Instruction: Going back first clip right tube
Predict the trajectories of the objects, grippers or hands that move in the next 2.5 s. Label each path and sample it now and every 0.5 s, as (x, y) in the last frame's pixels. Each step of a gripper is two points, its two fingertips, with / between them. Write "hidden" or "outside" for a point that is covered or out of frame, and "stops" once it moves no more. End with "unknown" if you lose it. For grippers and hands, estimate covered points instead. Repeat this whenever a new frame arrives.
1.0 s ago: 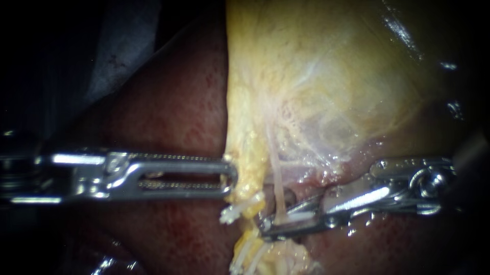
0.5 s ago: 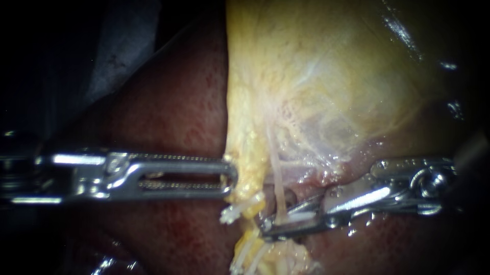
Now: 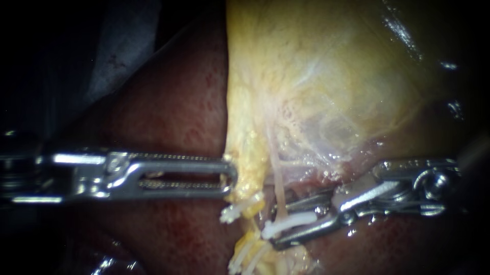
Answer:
yellow-green gallbladder: (331, 82) (331, 82) (332, 80) (336, 79) (340, 78) (342, 78)
left gripper: (234, 171)/(237, 179) (231, 169)/(235, 176) (227, 163)/(230, 170) (244, 163)/(247, 171) (261, 163)/(264, 171) (271, 163)/(274, 171)
right gripper: (269, 212)/(273, 245) (288, 202)/(292, 243) (337, 183)/(342, 224) (351, 168)/(359, 208) (366, 153)/(375, 193) (374, 144)/(385, 183)

